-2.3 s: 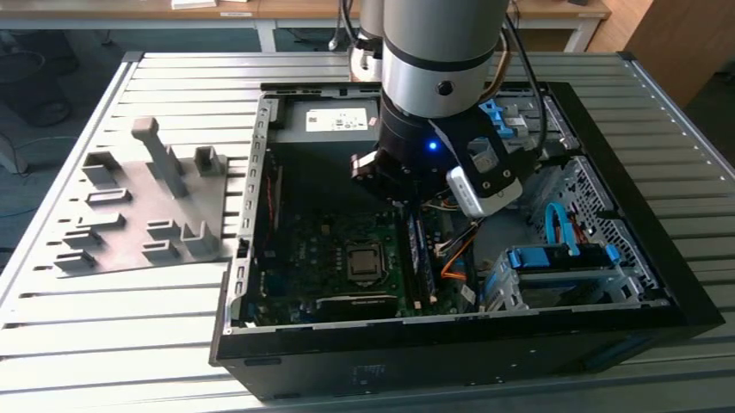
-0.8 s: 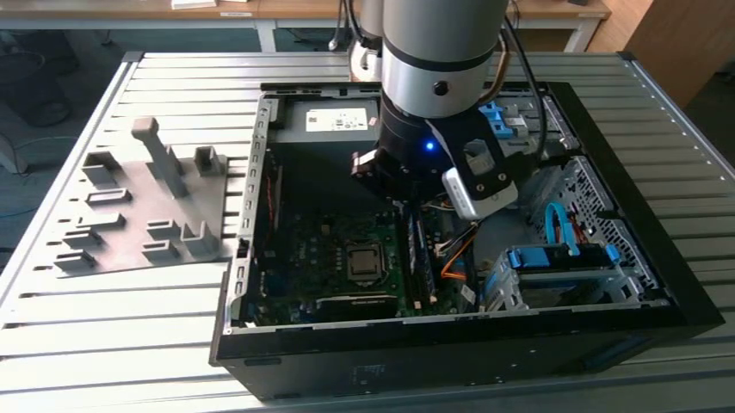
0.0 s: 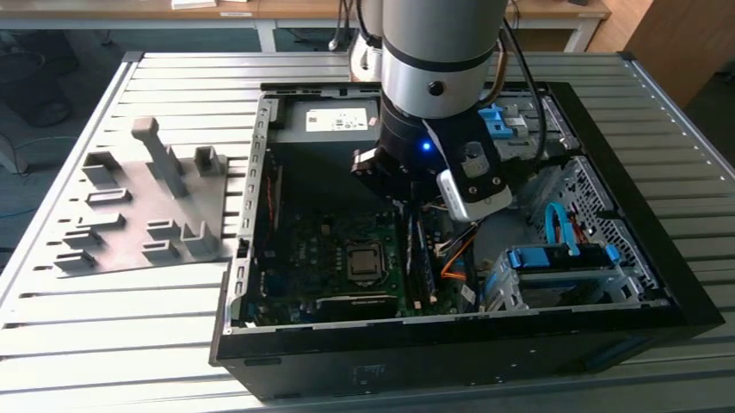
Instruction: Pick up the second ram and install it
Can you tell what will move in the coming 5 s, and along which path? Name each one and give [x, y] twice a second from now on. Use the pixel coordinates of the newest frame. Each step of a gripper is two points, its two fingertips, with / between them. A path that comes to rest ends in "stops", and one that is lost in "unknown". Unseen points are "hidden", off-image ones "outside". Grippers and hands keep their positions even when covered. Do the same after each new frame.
RAM stick: [415, 227] [415, 228] [415, 228] [415, 229] [415, 229] [414, 232] [413, 234] [412, 238] [412, 242] [411, 246] [410, 249]
gripper: [413, 217]/[409, 217] [411, 217]/[408, 217] [411, 217]/[407, 217] [411, 217]/[407, 217] [411, 217]/[407, 217] [410, 219]/[407, 219] [409, 223]/[406, 223] [409, 227]/[406, 227] [408, 231]/[405, 231] [408, 235]/[406, 235] [408, 239]/[405, 239]

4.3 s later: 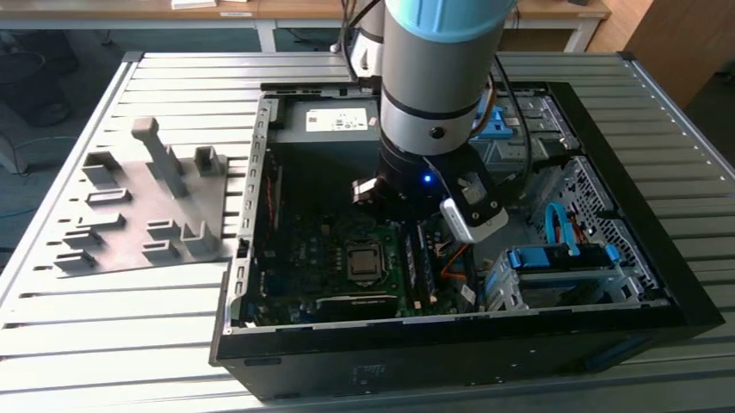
gripper: [408, 233]/[405, 233] [408, 237]/[405, 237] [408, 241]/[405, 241] [408, 243]/[405, 243] stops

